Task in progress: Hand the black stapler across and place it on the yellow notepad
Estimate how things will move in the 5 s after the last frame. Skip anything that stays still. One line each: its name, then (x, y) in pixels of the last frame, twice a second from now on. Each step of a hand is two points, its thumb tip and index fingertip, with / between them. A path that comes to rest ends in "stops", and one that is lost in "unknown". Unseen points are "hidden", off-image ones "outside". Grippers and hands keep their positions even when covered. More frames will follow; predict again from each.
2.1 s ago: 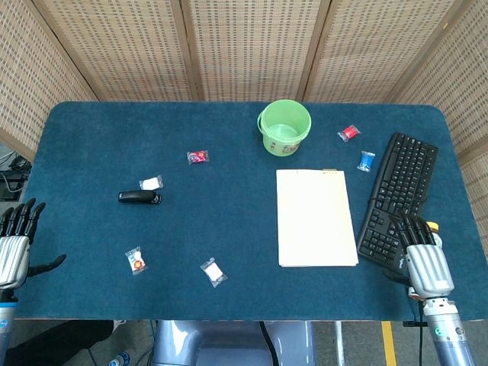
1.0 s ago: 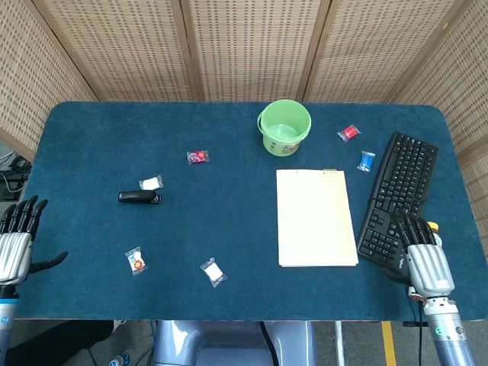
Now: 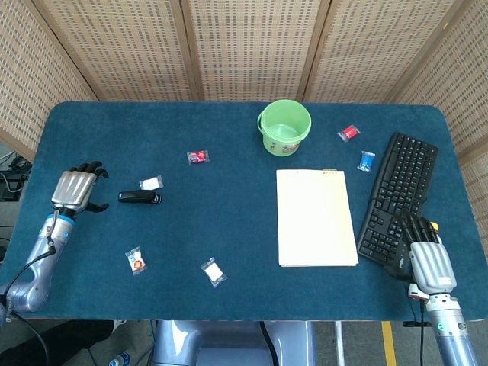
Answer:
black stapler: (140, 197) (140, 197) (140, 197) (145, 195) (165, 188) (208, 191) (247, 202) (250, 209) stops
left robot hand: (108, 205)/(107, 176) (128, 207)/(130, 178) (141, 209)/(142, 182) (149, 207)/(151, 184) (165, 202)/(172, 179) (208, 205)/(217, 182) (248, 213)/(258, 193) (255, 218)/(264, 200) (261, 218)/(274, 188) (210, 207)/(226, 162) (115, 212)/(109, 159)
right robot hand: (385, 267)/(396, 213) (388, 266)/(400, 211) (390, 265)/(402, 210) (390, 264)/(403, 210) (394, 264)/(408, 209) (402, 263)/(417, 208) (410, 261)/(424, 207) (410, 261)/(425, 206) (410, 261)/(425, 205) (405, 264)/(419, 208) (387, 259)/(396, 206)

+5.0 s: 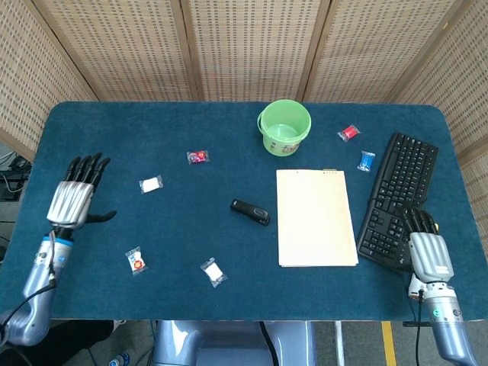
black stapler: (250, 212) (250, 212) (250, 212) (250, 212) (250, 212) (250, 212) (252, 211) (267, 206) (289, 198) (297, 198) (304, 206)
left robot hand: (115, 212)/(109, 159) (81, 246)/(68, 194) (74, 255)/(60, 204) (76, 256)/(62, 205) (77, 256)/(63, 206) (77, 256)/(64, 206) (78, 256)/(65, 206) (80, 257)/(68, 207) (82, 259)/(71, 209) stops
right robot hand: (387, 259)/(396, 206) (333, 241)/(331, 195) (268, 231)/(261, 193) (256, 226)/(252, 190) (257, 225)/(255, 194) (257, 222)/(257, 195) (259, 221)/(260, 198) (273, 217)/(276, 197) (295, 210)/(300, 191) (303, 212)/(310, 193) (309, 219)/(315, 200)

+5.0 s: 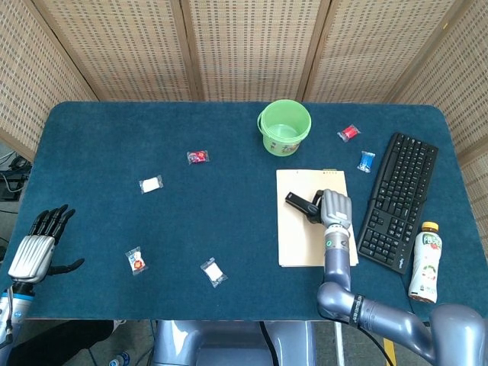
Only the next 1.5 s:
right robot hand: (309, 219)/(315, 200) (313, 220)/(319, 201) (317, 228)/(323, 191) (337, 221)/(348, 174)

